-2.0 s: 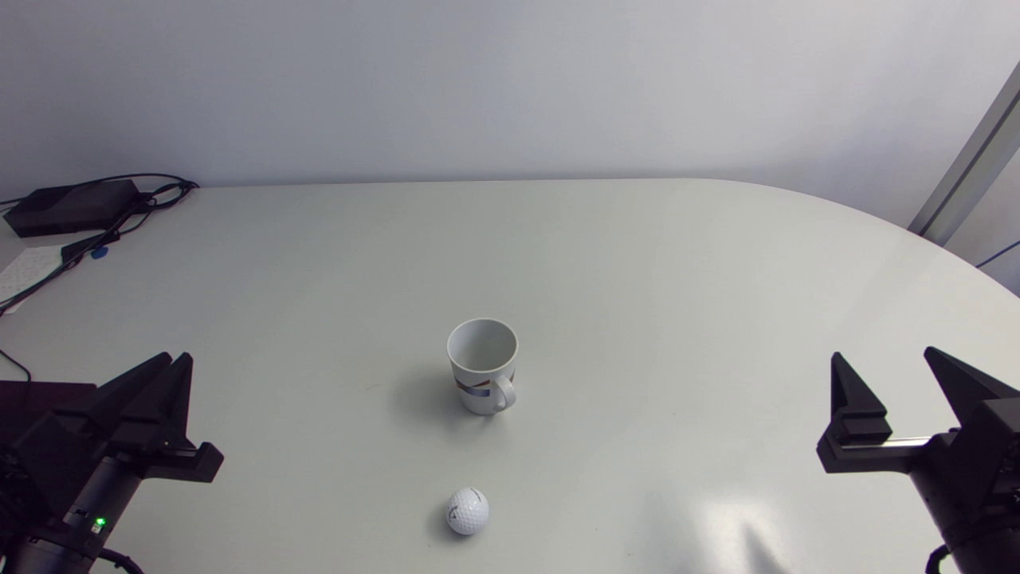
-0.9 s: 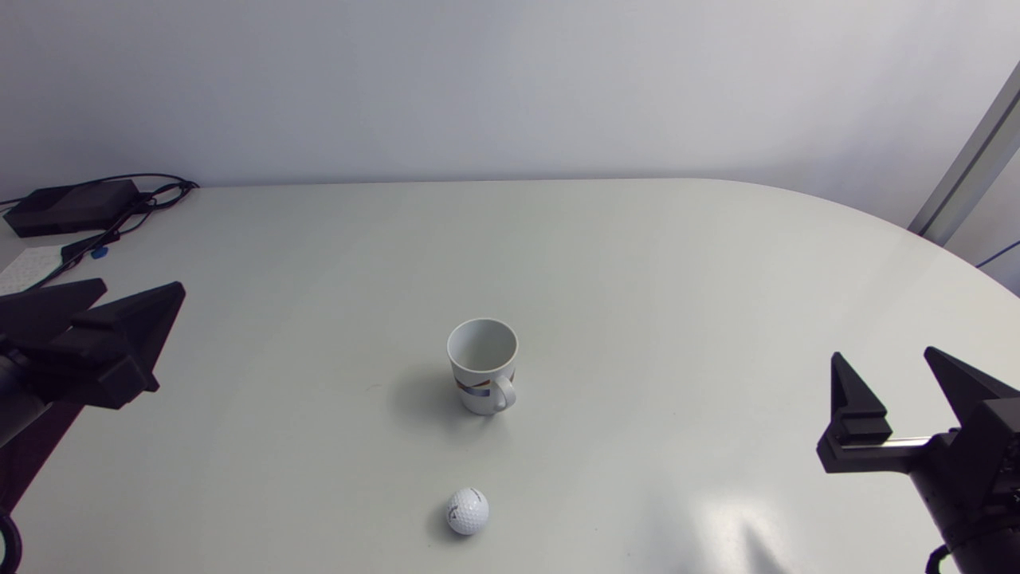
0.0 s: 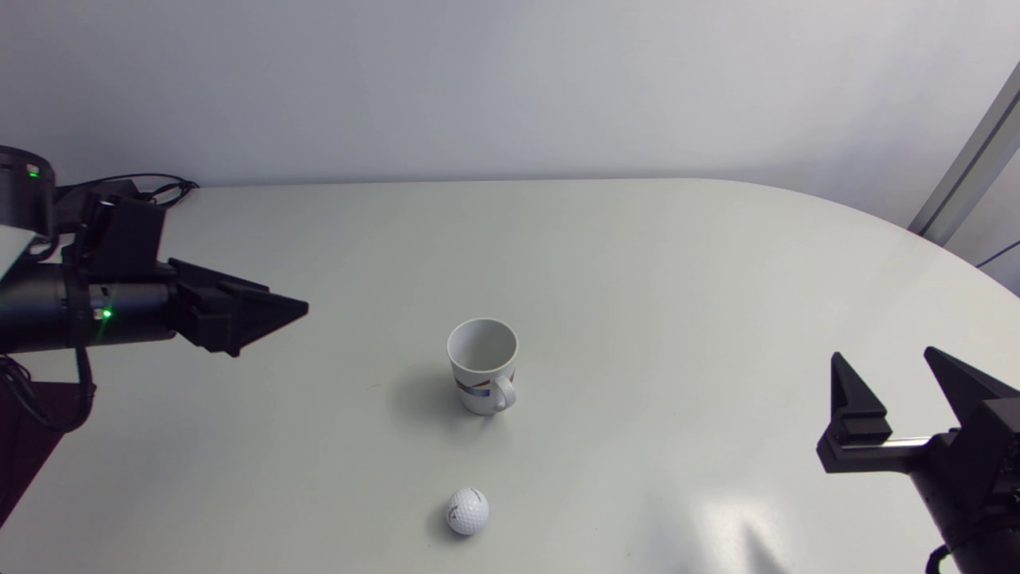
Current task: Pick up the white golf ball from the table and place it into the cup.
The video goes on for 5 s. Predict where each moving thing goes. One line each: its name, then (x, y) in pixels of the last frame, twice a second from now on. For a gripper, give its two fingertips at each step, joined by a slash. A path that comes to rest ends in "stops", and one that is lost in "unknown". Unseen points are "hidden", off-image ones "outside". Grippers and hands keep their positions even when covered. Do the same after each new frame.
white golf ball: (467, 510) (467, 510) (467, 510) (467, 510) (467, 510) (467, 510) (467, 510) (472, 523) (475, 529) (475, 529) (471, 510)
robot's left gripper: (271, 299)/(312, 318) (350, 361)/(367, 425) (401, 416)/(400, 494) (437, 448)/(429, 529) (452, 465)/(439, 549) (459, 480)/(444, 566) (461, 495)/outside (466, 492)/outside (471, 499)/outside (479, 498)/outside (482, 508)/(471, 565)

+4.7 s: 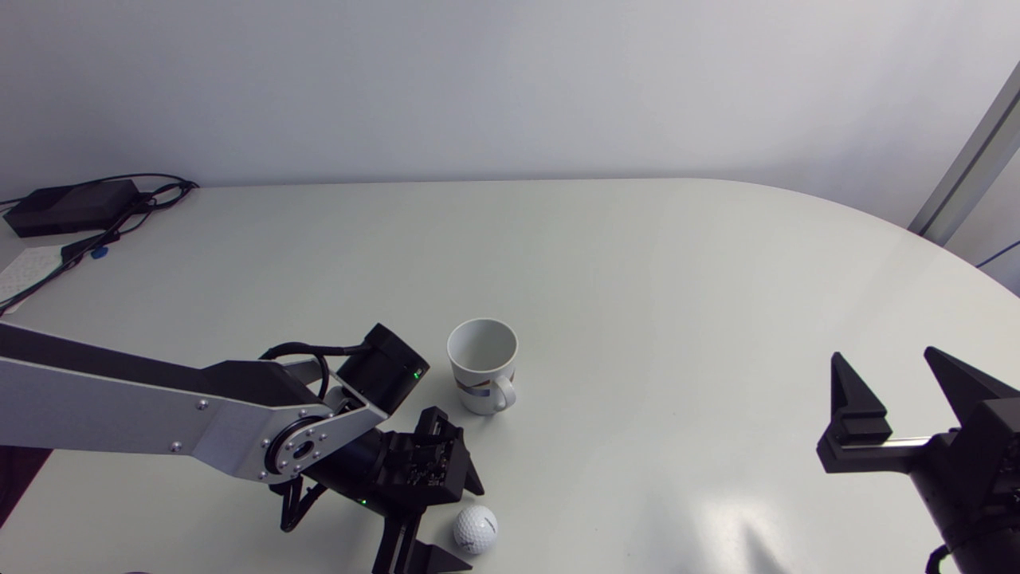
white golf ball: (475, 529) (469, 497) (462, 466) (468, 372) (480, 335) (481, 330) (481, 338) (477, 355) (476, 368) (481, 370) (484, 368)
robot's left gripper: (481, 501)/outside (484, 518)/(475, 561) (466, 457)/(462, 499) (470, 360)/(477, 398) (480, 329)/(493, 359) (477, 326)/(492, 353) (475, 330)/(491, 358) (471, 313)/(500, 362) (396, 243)/(443, 285) (306, 230)/(369, 270) (223, 272)/(300, 302)

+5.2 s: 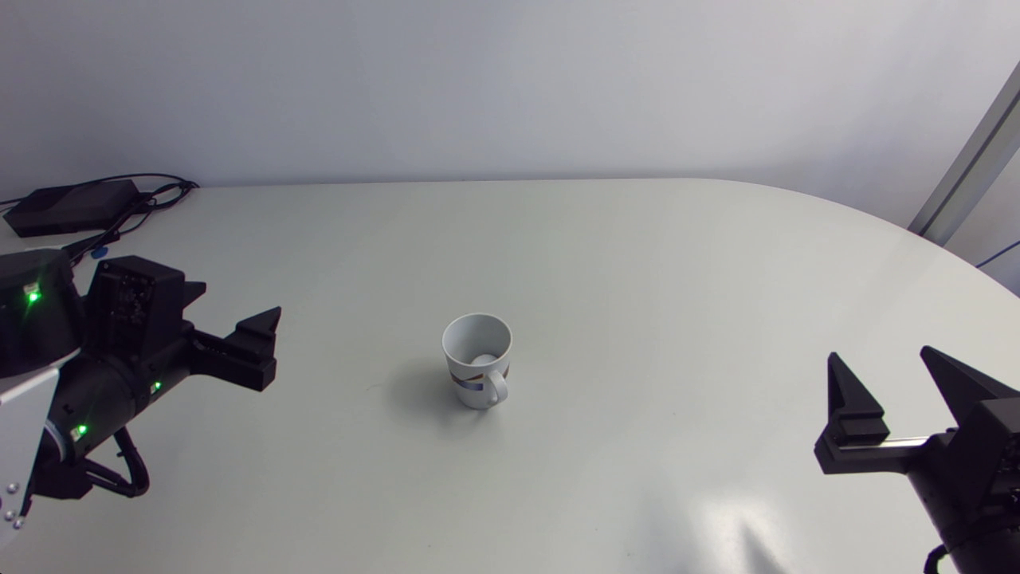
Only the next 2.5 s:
robot's left gripper: (207, 290)/(286, 318) (148, 317)/(238, 338) (127, 347)/(222, 366) (111, 356)/(208, 371) stops

